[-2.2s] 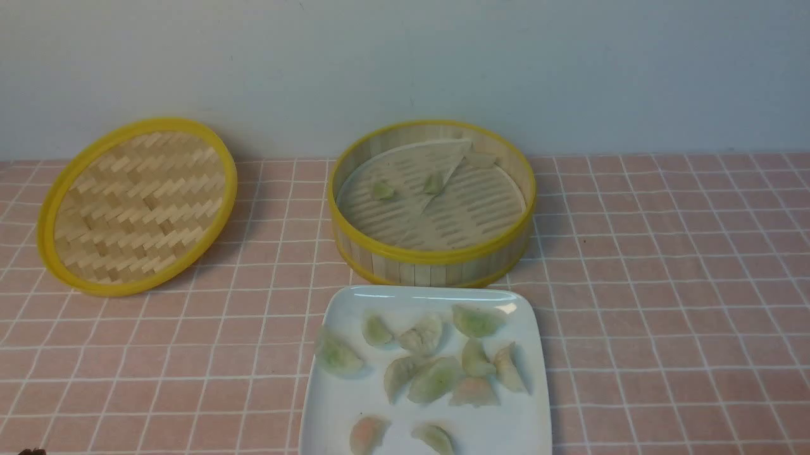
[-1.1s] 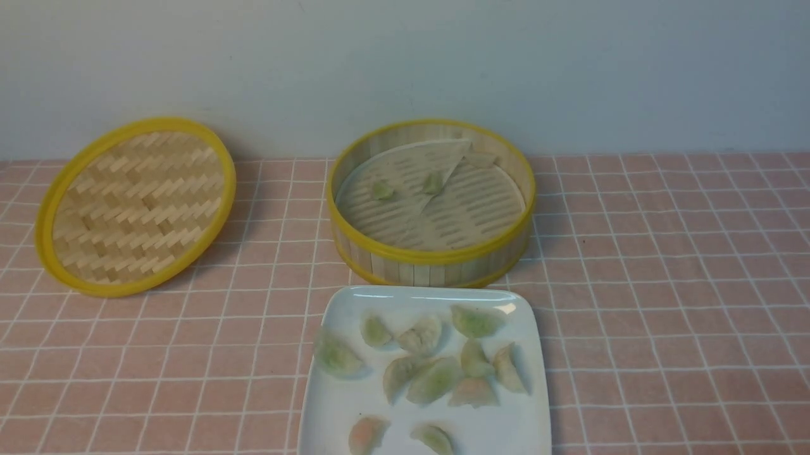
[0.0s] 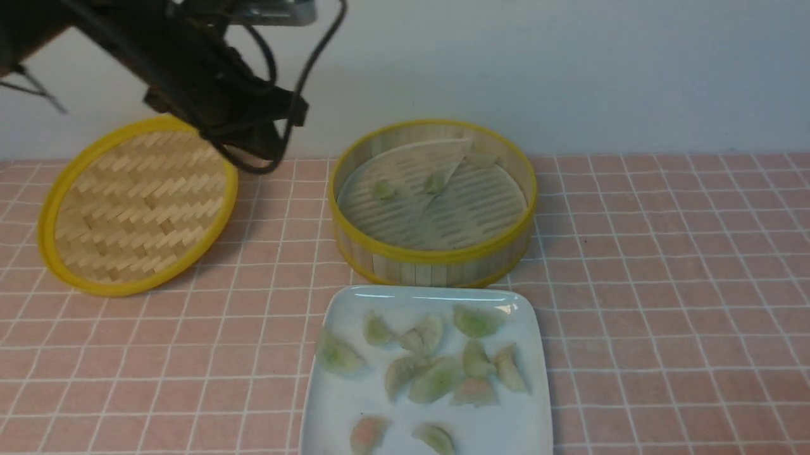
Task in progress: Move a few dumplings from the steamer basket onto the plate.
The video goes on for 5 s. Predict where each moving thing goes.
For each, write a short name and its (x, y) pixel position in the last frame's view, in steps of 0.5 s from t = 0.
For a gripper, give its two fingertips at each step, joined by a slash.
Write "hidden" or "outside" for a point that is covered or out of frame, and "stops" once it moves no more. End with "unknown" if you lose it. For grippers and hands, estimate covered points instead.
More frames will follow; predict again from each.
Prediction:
small green dumpling: (383, 191) (383, 191) (383, 191) hidden hidden (357, 294) (368, 385) (387, 408) stops
robot's left gripper: (275, 150)/(275, 150) (360, 163)/(360, 163) (378, 169)/(401, 179) (382, 182)/(401, 192) (384, 109)/(406, 119) (346, 340)/(370, 354) (353, 356)/(383, 375) (414, 172)/(436, 178) (429, 158)/(453, 168) (414, 185)/(445, 197) (393, 162)/(423, 161)

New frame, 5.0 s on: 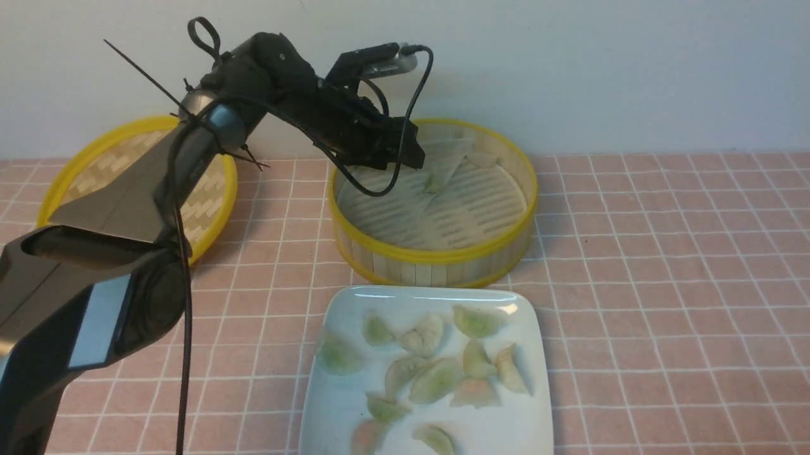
small green dumpling: (434, 183) hidden hidden hidden (427, 124) hidden hidden hidden hidden (373, 452) (373, 452)
robot's left gripper: (393, 162)/(423, 161) (418, 156)/(442, 174) (415, 177)/(437, 196) (427, 178)/(431, 180) (420, 164)/(424, 166) (388, 118)/(392, 120) (371, 386)/(376, 390) (378, 441)/(385, 448) (380, 393)/(397, 407) (320, 240)/(320, 240) (193, 233)/(193, 233)

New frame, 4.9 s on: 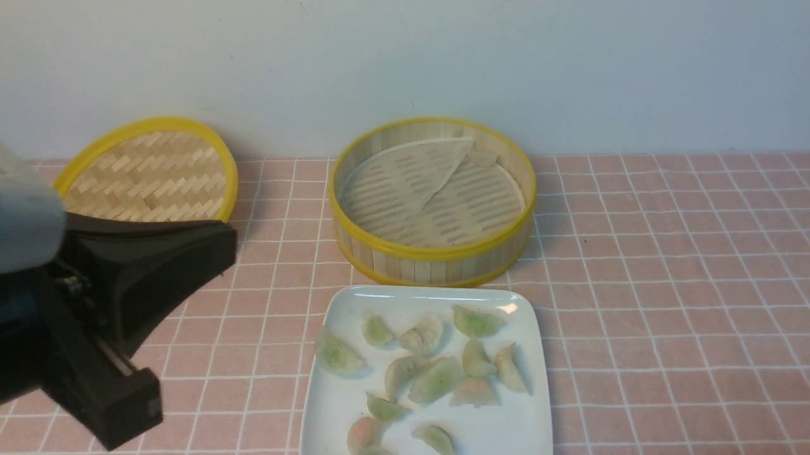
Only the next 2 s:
robot's left gripper: (230, 243)/(230, 243) (31, 301)/(31, 301) outside stops

